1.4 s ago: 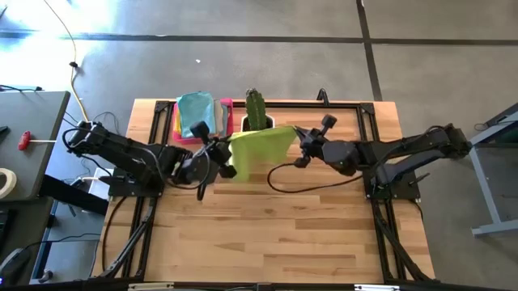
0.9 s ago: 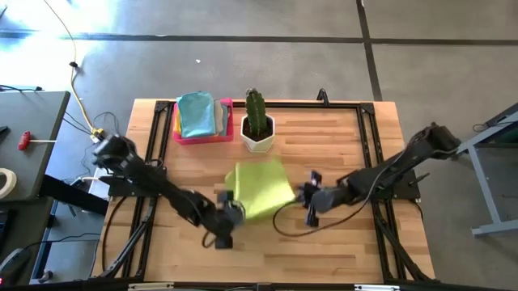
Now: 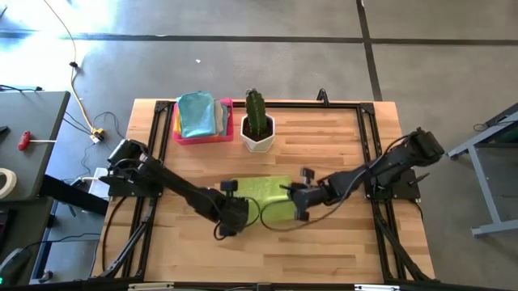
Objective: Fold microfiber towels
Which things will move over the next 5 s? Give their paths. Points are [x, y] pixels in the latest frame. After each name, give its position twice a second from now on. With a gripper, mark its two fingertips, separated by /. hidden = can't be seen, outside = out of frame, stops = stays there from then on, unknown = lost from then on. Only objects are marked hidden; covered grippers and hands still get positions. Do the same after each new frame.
lime green microfiber towel: [259, 199] [257, 196] [256, 194] [255, 193] [255, 193] [256, 194] [259, 198] [261, 201] [261, 201] [268, 201] [288, 199]
robot's left gripper: [238, 206]/[238, 206] [234, 190]/[234, 190] [233, 186]/[233, 186] [233, 184]/[233, 187] [222, 172]/[223, 179] [228, 190]/[228, 195] [231, 199]/[231, 201] [236, 211]/[236, 213] [238, 211]/[239, 213] [240, 211]/[240, 213] [243, 216]/[243, 218]
robot's right gripper: [289, 196]/[289, 196] [285, 182]/[285, 182] [284, 179]/[284, 178] [280, 183]/[283, 176] [278, 191]/[280, 184] [293, 186]/[296, 180] [291, 192]/[294, 187] [293, 191]/[300, 185] [286, 198]/[291, 194] [292, 195]/[292, 195] [318, 185]/[318, 185]

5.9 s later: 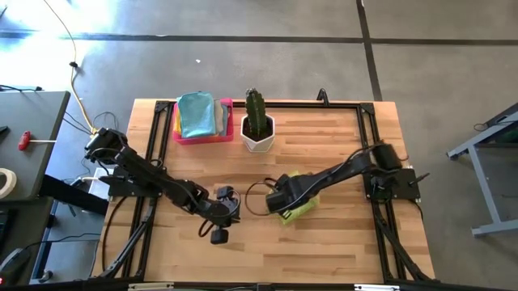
lime green microfiber towel: [293, 198] [290, 199] [289, 199] [289, 199] [289, 199] [289, 199] [289, 199] [290, 200] [290, 200] [292, 202] [274, 197]
robot's left gripper: [240, 219]/[239, 222] [237, 220]/[237, 222] [239, 216]/[238, 219] [247, 208]/[247, 212] [252, 193]/[256, 199] [256, 191]/[261, 196] [259, 194]/[264, 198] [265, 184]/[271, 188] [270, 194]/[279, 200] [275, 202]/[281, 207] [261, 202]/[261, 203]
robot's right gripper: [297, 196]/[297, 196] [287, 204]/[288, 202] [290, 199]/[294, 193] [305, 192]/[308, 185] [312, 193]/[313, 187] [319, 190]/[318, 183] stops

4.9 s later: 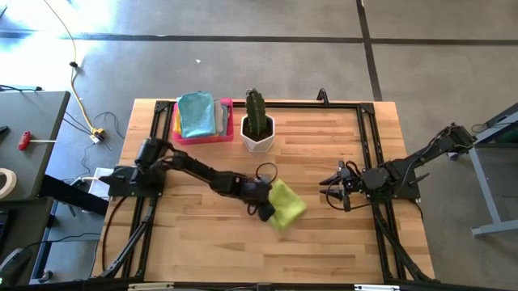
lime green microfiber towel: [282, 204] [240, 170] [227, 148] [215, 127] [207, 113] [207, 111] [203, 113] stops
robot's left gripper: [268, 204]/[268, 205] [227, 165]/[227, 165] [211, 123]/[211, 123] [202, 105]/[202, 105] [201, 101]/[202, 102] [195, 103]/[195, 104] [191, 104]/[191, 105] [184, 92]/[188, 100] [200, 115]/[205, 123] [189, 132]/[195, 141] [192, 155]/[195, 163]

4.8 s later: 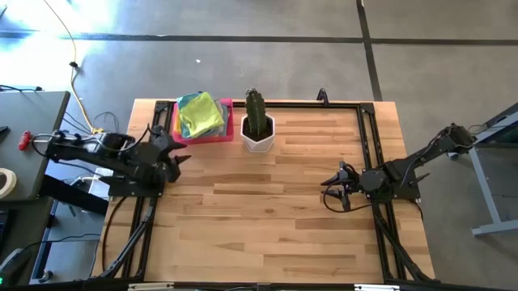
robot's left gripper: [188, 146]/[191, 156] [198, 160]/[199, 170] [198, 176]/[196, 186] [199, 178]/[196, 188] [199, 173]/[198, 185] [199, 157]/[202, 167] [193, 134]/[198, 142] [181, 120]/[189, 125] [177, 117]/[186, 122] stops
robot's right gripper: [321, 192]/[321, 185] [321, 192]/[321, 185] [321, 192]/[321, 185] [321, 192]/[321, 185] [321, 192]/[321, 185] [321, 192]/[321, 185] [321, 192]/[321, 185] [321, 192]/[321, 185] [321, 191]/[321, 185] [322, 174]/[322, 168] [324, 147]/[327, 143]

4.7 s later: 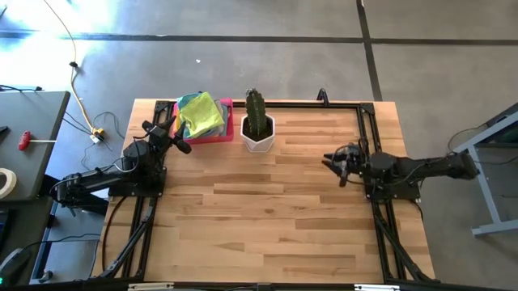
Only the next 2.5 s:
robot's right gripper: [321, 162]/[323, 157] [326, 142]/[330, 139] stops

